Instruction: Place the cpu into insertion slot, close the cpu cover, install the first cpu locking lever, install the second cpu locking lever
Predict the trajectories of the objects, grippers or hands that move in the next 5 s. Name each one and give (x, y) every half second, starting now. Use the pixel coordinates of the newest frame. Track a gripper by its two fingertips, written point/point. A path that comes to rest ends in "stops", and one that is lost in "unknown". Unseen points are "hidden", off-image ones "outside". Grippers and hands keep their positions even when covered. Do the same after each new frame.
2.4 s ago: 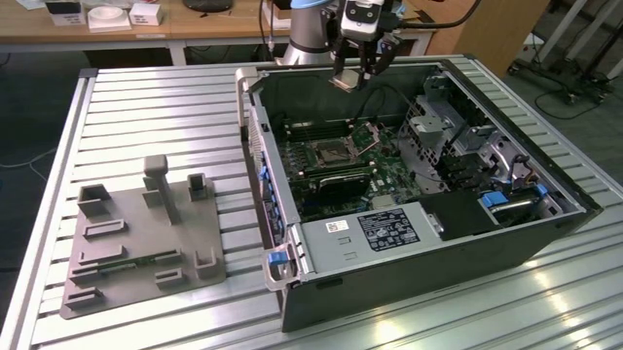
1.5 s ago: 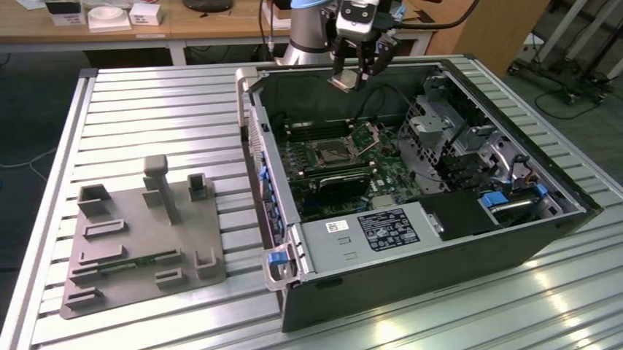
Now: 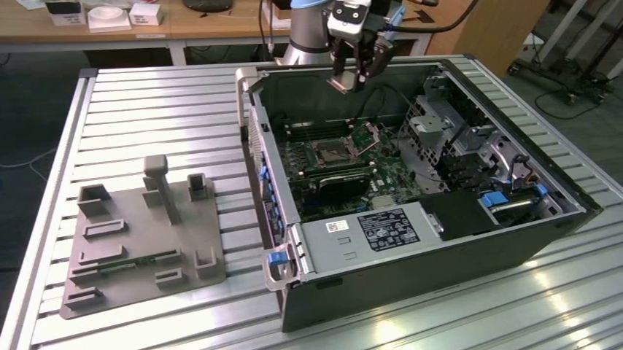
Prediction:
silver CPU chip: (344, 83) (342, 84) (341, 86) (340, 87) (338, 90) (337, 92) (336, 95) (335, 97) (334, 100) stops
gripper: (358, 96)/(341, 82) (357, 97)/(341, 83) (355, 100)/(340, 85) (353, 103)/(340, 88) (352, 105)/(340, 89) (350, 107)/(339, 92) (348, 110)/(337, 94) (346, 113)/(336, 97) (345, 116)/(335, 100) stops

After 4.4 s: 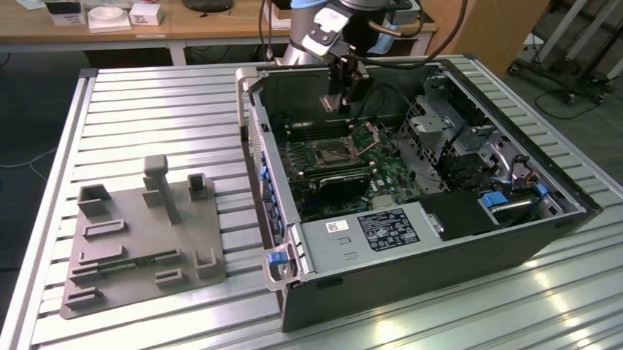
silver CPU chip: (333, 102) (332, 104) (332, 104) (332, 105) (332, 106) (331, 109) (331, 112) (332, 114) (333, 117) (333, 120) (333, 123)
gripper: (344, 118)/(335, 102) (343, 119)/(335, 103) (343, 120)/(335, 104) (343, 120)/(335, 104) (342, 120)/(335, 104) (342, 123)/(334, 107) (341, 125)/(334, 110) (342, 128)/(335, 112) (342, 130)/(334, 114) (342, 133)/(334, 117) (341, 136)/(334, 121)

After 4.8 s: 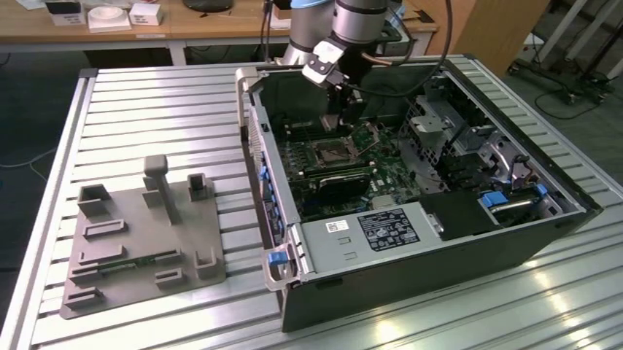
silver CPU chip: (333, 122) (333, 125) (333, 128) (333, 131) (333, 134) (333, 135) (333, 137) stops
gripper: (341, 134)/(334, 119) (341, 138)/(333, 123) (340, 141)/(333, 125) (339, 144)/(332, 129) (339, 145)/(332, 130) (339, 147)/(332, 132) stops

